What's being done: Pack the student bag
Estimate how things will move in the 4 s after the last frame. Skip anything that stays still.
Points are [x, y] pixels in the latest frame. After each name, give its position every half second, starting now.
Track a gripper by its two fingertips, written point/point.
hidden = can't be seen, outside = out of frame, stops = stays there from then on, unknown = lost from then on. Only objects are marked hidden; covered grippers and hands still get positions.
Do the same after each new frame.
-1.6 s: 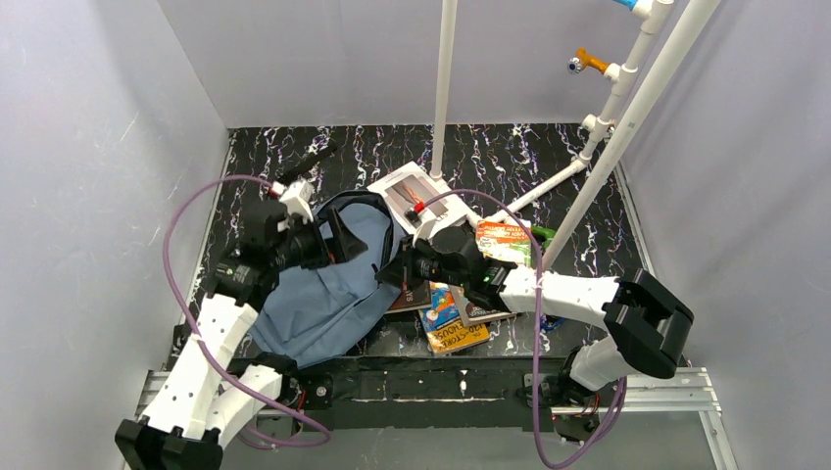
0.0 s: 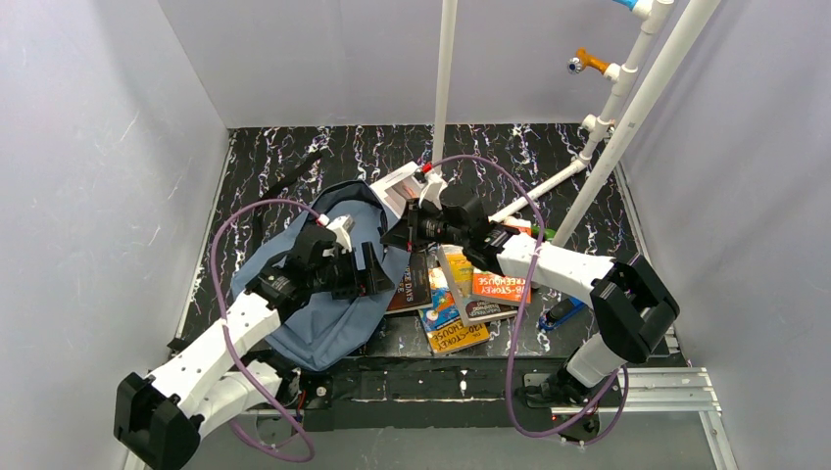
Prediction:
robot's left gripper: [369, 288]/[393, 286] [344, 236]/[366, 217] [386, 227]/[399, 216] [395, 205]/[396, 205] [390, 211]/[390, 210] [382, 231]/[386, 231] [362, 248]/[380, 248] [344, 256]/[369, 239] [356, 238]/[376, 220]
robot's right gripper: [381, 239]/[381, 239] [382, 242]/[382, 242] [382, 246]/[382, 246] [366, 267]/[366, 267] [348, 289]/[359, 281] [392, 237]/[417, 226] [386, 223]/[416, 218] [385, 234]/[385, 234] [374, 251]/[374, 251]

